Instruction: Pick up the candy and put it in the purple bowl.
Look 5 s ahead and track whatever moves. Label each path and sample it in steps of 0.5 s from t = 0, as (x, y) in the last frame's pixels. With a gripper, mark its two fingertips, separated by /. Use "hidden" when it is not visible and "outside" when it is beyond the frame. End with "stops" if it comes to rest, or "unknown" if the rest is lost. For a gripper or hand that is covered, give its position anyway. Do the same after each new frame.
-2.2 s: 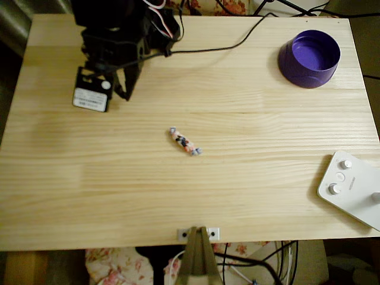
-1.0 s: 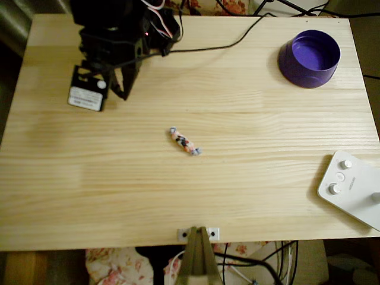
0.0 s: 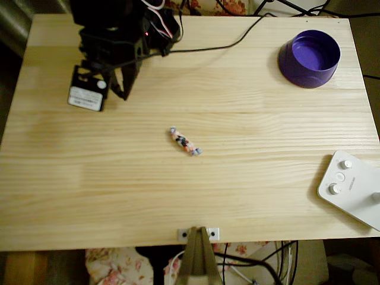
gripper: (125, 99)/(125, 99) (124, 99)/(124, 99) (122, 98)/(122, 98) (120, 99)/(120, 99) (137, 106)/(137, 106) (166, 115)/(166, 115) (177, 115)/(168, 121) (184, 113)/(161, 127) (191, 118)/(169, 132) (197, 127)/(175, 140) (196, 129)/(175, 142)

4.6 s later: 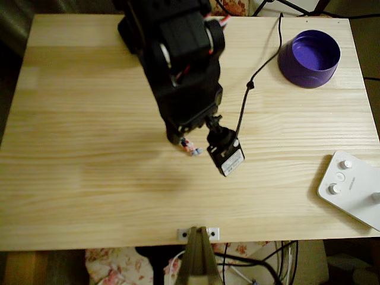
wrapped candy: (185, 142) (185, 142) (185, 142) (185, 142) (185, 142) (187, 141) (188, 140) (182, 132) (185, 101) (202, 56) (236, 2)
gripper: (197, 129)/(176, 142) (196, 129)/(176, 141) (194, 132)/(175, 144) (193, 134)/(175, 147) (191, 136)/(175, 146) (185, 135)/(177, 140) (188, 134)/(182, 137) (182, 127)/(176, 131) (179, 103)/(171, 107) (194, 56)/(186, 61) outside/(233, 3)

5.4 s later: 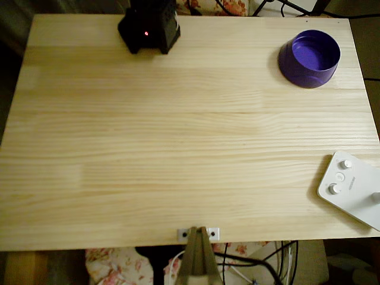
wrapped candy: hidden hidden (327, 9) (341, 16) (346, 16) (347, 18) (348, 20) (317, 58) (313, 56) stops
gripper: outside outside (322, 10)/(322, 17) (336, 13)/(337, 20) (353, 6)/(353, 13) (349, 14)/(350, 21) (348, 15)/(348, 22) (337, 23)/(338, 34) (328, 29)/(328, 36) (322, 33)/(322, 33) (238, 63)/(238, 63)

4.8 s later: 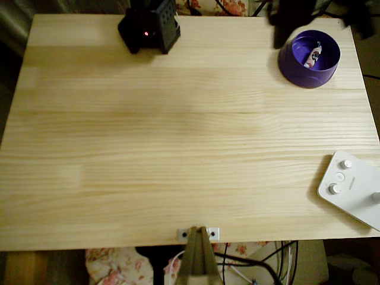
gripper: (273, 47)/(273, 47) (202, 84)/(202, 84) (149, 112)/(149, 112) (118, 114)/(118, 114) (118, 115)/(118, 115) (119, 112)/(119, 112) stops

